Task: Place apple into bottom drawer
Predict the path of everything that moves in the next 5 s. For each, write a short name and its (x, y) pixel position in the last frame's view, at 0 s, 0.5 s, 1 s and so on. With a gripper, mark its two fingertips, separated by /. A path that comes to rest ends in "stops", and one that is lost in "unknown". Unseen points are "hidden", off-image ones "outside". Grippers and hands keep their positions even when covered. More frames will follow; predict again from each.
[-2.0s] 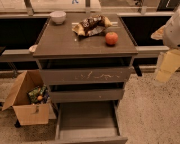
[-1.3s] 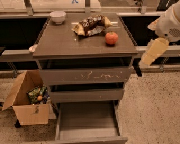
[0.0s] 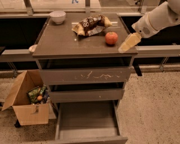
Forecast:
red apple: (111, 38) (111, 38) (111, 38) (111, 38) (111, 38) (113, 38) (121, 35) (122, 39) (122, 43) (124, 67) (120, 90)
robot gripper: (121, 51)/(133, 26) (117, 45)/(130, 26) (112, 43)/(126, 27) (108, 43)/(121, 29) (104, 42)/(117, 30) (106, 41)/(113, 32) (114, 38)/(119, 30) (115, 44)/(120, 34) (115, 48)/(119, 37) (118, 72)/(122, 60) (115, 96)/(118, 84)

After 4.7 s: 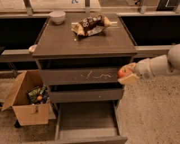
red apple: (125, 75) (120, 90) (117, 95) (113, 101) (110, 106) (108, 110) (106, 114) (104, 118) (102, 120) (101, 121) (100, 121)
robot gripper: (119, 81)/(123, 68) (115, 96)/(118, 84) (112, 101)/(115, 89) (109, 108)/(111, 96) (107, 112)/(108, 100) (104, 116)/(106, 105) (103, 120)/(103, 109) (102, 124)/(102, 113) (100, 126)/(100, 116) (99, 126)/(99, 116) (98, 127)/(98, 117)

